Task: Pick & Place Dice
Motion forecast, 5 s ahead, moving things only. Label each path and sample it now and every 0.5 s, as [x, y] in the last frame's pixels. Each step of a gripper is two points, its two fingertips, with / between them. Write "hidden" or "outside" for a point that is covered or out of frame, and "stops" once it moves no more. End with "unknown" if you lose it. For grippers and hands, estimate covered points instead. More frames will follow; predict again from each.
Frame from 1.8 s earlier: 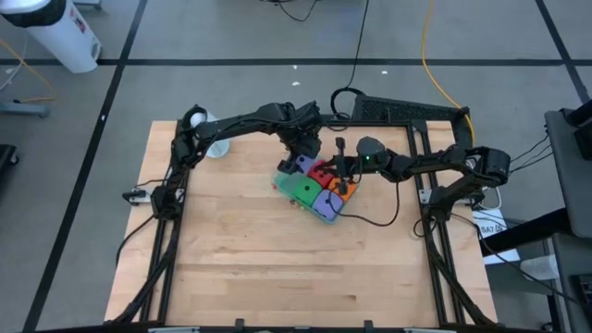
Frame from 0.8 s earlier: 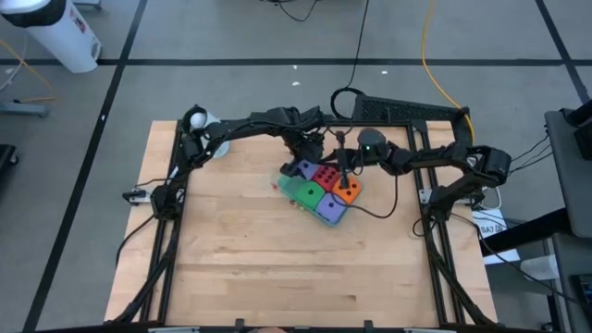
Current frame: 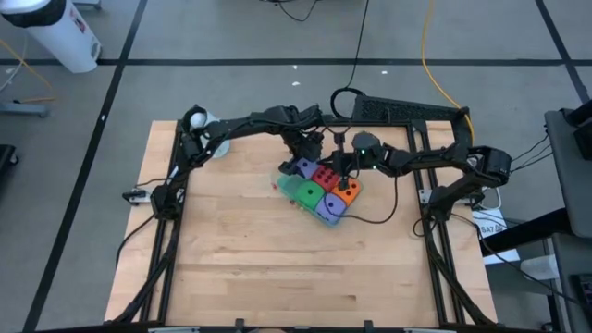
translucent green tray: [318, 192] [317, 192] [324, 197] [346, 210] [351, 218] [357, 225] [357, 230] [353, 232] [350, 233] [350, 233] [346, 229]
large purple die: [306, 166] [306, 166] [314, 172] [335, 184] [338, 193] [340, 201] [340, 205] [337, 206] stops
large red die: [326, 177] [326, 177] [332, 182] [354, 195] [358, 202] [361, 210] [361, 214] [358, 216] [356, 218] stops
large orange die: [346, 190] [346, 190] [352, 195] [375, 209] [380, 215] [385, 221] [385, 225] [382, 228] [379, 232] stops
large green die: [309, 193] [308, 193] [314, 199] [337, 212] [343, 220] [349, 229] [349, 234] [345, 236] [342, 238] [340, 237] [337, 231]
large purple die: [330, 207] [329, 207] [335, 214] [357, 227] [364, 234] [372, 242] [372, 247] [368, 249] [364, 252] [363, 253] [358, 248]
robot's left gripper: [320, 164]/[305, 180] [320, 164]/[304, 180] [322, 167]/[309, 184] [344, 176]/[334, 196] [351, 191]/[341, 210] [357, 196]/[345, 215] [353, 197]/[339, 215] [350, 202]/[334, 218] [350, 204]/[334, 220] [348, 206]/[331, 221] [349, 194]/[333, 213]
robot's right gripper: [318, 160]/[318, 160] [318, 161]/[318, 161] [321, 158]/[321, 158] [343, 186]/[343, 186] [354, 197]/[354, 197] [348, 197]/[348, 197] [342, 195]/[342, 195] [348, 203]/[348, 203] stops

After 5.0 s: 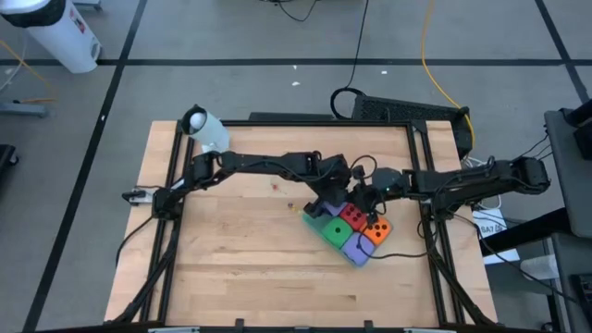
large purple die: [334, 204] [335, 202] [335, 202] [336, 203] [336, 200] [342, 208] [347, 205] [343, 203] [327, 202] stops
robot's left gripper: [349, 194]/[333, 213] [347, 192]/[332, 211] [351, 195]/[335, 214] [351, 200]/[333, 218] [349, 196]/[332, 215] [353, 203]/[341, 224] [363, 199]/[350, 221] [367, 208]/[350, 229] [363, 205]/[348, 226] [328, 191]/[318, 207] [329, 203]/[329, 203]
robot's right gripper: [349, 204]/[349, 204] [346, 204]/[346, 204] [347, 204]/[347, 204] [345, 208]/[345, 208] [352, 206]/[352, 206] [358, 210]/[358, 210] [359, 212]/[359, 212] [351, 206]/[351, 206] [354, 211]/[354, 211] [359, 204]/[359, 204] [360, 205]/[360, 205]

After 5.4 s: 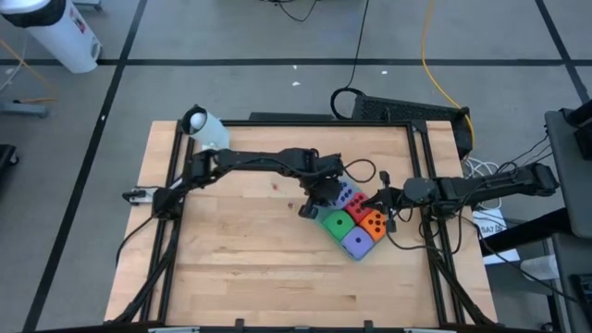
translucent green tray: [349, 220] [353, 215] [353, 215] [359, 209] [361, 208] [362, 206] [362, 206] [363, 205] [365, 203] stops
large purple die: [339, 195] [345, 189] [346, 189] [350, 183] [352, 179] [352, 179] [352, 179] [354, 178] [355, 175] stops
large red die: [358, 207] [363, 204] [363, 205] [368, 203] [370, 202] [370, 202] [369, 201] [371, 201] [374, 199] [377, 196] [377, 195]
large orange die: [375, 224] [376, 224] [376, 224] [380, 223] [382, 223] [382, 223] [381, 222] [383, 221] [386, 218] stops
large green die: [339, 225] [340, 219] [340, 219] [345, 213] [347, 210] [347, 208] [346, 208] [348, 207] [350, 205] stops
large purple die: [357, 242] [357, 240] [357, 240] [357, 234] [357, 232] [357, 231] [357, 230] [358, 229] [361, 227] stops
robot's left gripper: [327, 205]/[327, 205] [326, 206]/[326, 206] [345, 188]/[345, 188] [341, 190]/[341, 190] [343, 186]/[343, 186] [350, 170]/[350, 170] [347, 176]/[347, 177] [341, 185]/[341, 185] [343, 178]/[343, 178] [335, 160]/[335, 160] [270, 130]/[270, 130]
robot's right gripper: [360, 205]/[360, 205] [360, 206]/[360, 206] [360, 196]/[360, 196] [361, 196]/[361, 196] [360, 193]/[360, 193] [361, 181]/[361, 181] [358, 185]/[358, 185] stops

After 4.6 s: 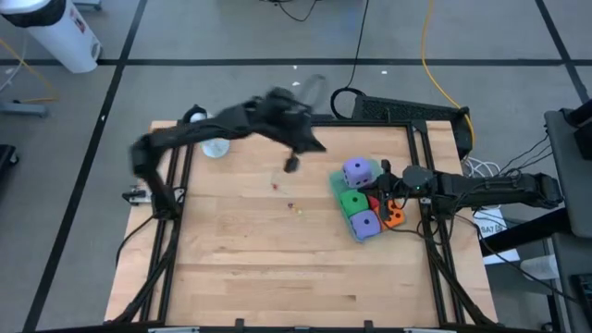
translucent green tray: [366, 201] [366, 201] [366, 201] [366, 201] [367, 212] [370, 224] [372, 230] [375, 236] [381, 230] [375, 212] [362, 190]
large purple die: [357, 172] [357, 172] [357, 172] [356, 175] [353, 188] [352, 201] [352, 210] [353, 218] [359, 213] [354, 194] [341, 170]
large red die: [377, 195] [377, 195] [377, 194] [379, 194] [379, 203] [379, 212] [379, 217] [381, 222] [388, 216] [382, 198] [368, 176]
large orange die: [389, 215] [389, 215] [388, 215] [388, 215] [392, 222] [396, 230] [400, 234] [403, 237] [408, 230] [402, 213] [388, 191]
large green die: [353, 203] [353, 203] [353, 203] [353, 203] [355, 215] [358, 228] [362, 236] [366, 244] [373, 238] [366, 219] [351, 193]
large purple die: [364, 224] [364, 224] [364, 224] [364, 224] [370, 236] [378, 247] [384, 254] [390, 261] [395, 255] [387, 235] [371, 209]
robot's left gripper: [327, 150]/[327, 150] [263, 137]/[263, 137] [253, 154]/[253, 154] [252, 156]/[253, 156] stops
robot's right gripper: [357, 190]/[357, 190] [356, 182]/[356, 182] [355, 166]/[355, 166] [351, 175]/[351, 175] [351, 189]/[351, 189] [352, 219]/[352, 219] [346, 206]/[346, 206] [377, 263]/[377, 263] [389, 269]/[389, 269] [372, 232]/[372, 232] [348, 217]/[348, 217]

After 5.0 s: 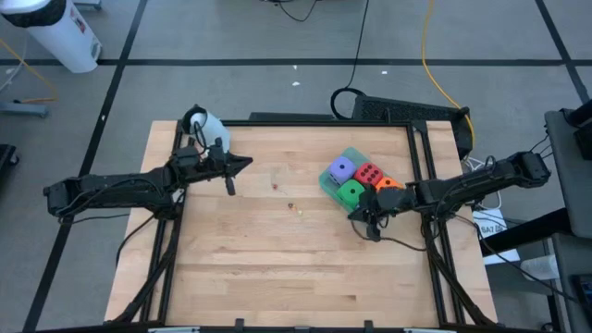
translucent green tray: [362, 190] [362, 190] [362, 190] [357, 184] [353, 178] [349, 173] [347, 172] [344, 170] [341, 170] [338, 173] [338, 174]
large purple die: [341, 170] [341, 170] [341, 170] [336, 166] [331, 162] [327, 160] [324, 161] [321, 162] [318, 165] [313, 172] [313, 173]
large red die: [368, 176] [368, 176] [368, 176] [363, 169] [357, 163] [353, 158] [348, 157] [344, 155] [340, 156] [336, 160] [336, 161]
large orange die: [388, 191] [387, 191] [387, 191] [382, 182] [377, 174] [373, 168] [369, 164] [366, 160] [362, 158] stops
large green die: [351, 193] [351, 193] [352, 193] [348, 188] [344, 183] [342, 179] [342, 178] [342, 176] [341, 178] [337, 182] [336, 183]
large purple die: [371, 209] [371, 209] [371, 209] [368, 202] [366, 195] [365, 189] [365, 185] [366, 182] [365, 181] [361, 184] [361, 184]
robot's left gripper: [253, 159]/[254, 160] [277, 170]/[277, 171] [299, 169]/[299, 170] [301, 154]/[301, 154] [312, 163]/[312, 163] [312, 172]/[312, 172] [314, 179]/[314, 179] [310, 173]/[310, 173] [306, 182]/[306, 182] [302, 171]/[302, 171] [274, 148]/[274, 148]
robot's right gripper: [348, 217]/[348, 217] [343, 225]/[343, 225] [373, 258]/[373, 258] [385, 225]/[385, 225] [387, 197]/[387, 197] [382, 176]/[382, 176] [379, 167]/[379, 167] [378, 169]/[378, 169] [376, 171]/[376, 171] [371, 175]/[371, 175] [372, 162]/[372, 162]

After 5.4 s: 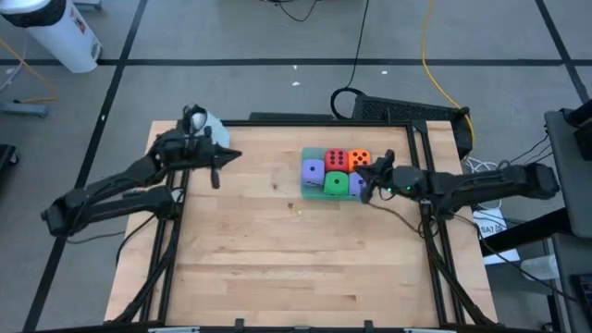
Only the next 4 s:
translucent green tray: [338, 174] [338, 174] [338, 174] [338, 174] [337, 171] [337, 162] stops
large red die: [336, 161] [336, 161] [336, 161] [336, 161] [335, 159] [333, 149] stops
large orange die: [359, 161] [359, 161] [359, 161] [359, 161] [358, 158] [355, 144] stops
large green die: [336, 183] [336, 183] [336, 183] [336, 183] [337, 181] [339, 170] stops
large purple die: [361, 184] [361, 184] [361, 184] [361, 184] [361, 180] [362, 165] stops
robot's left gripper: [243, 153]/[243, 153] [239, 165]/[239, 165] [238, 165]/[238, 165] [238, 161]/[238, 162] stops
robot's right gripper: [353, 166]/[353, 166] [335, 176]/[335, 176] [311, 195]/[311, 195] [305, 218]/[305, 213] [318, 219]/[318, 218] [317, 198]/[317, 197] [305, 203]/[306, 199] [297, 214]/[301, 206] [298, 217]/[303, 207]

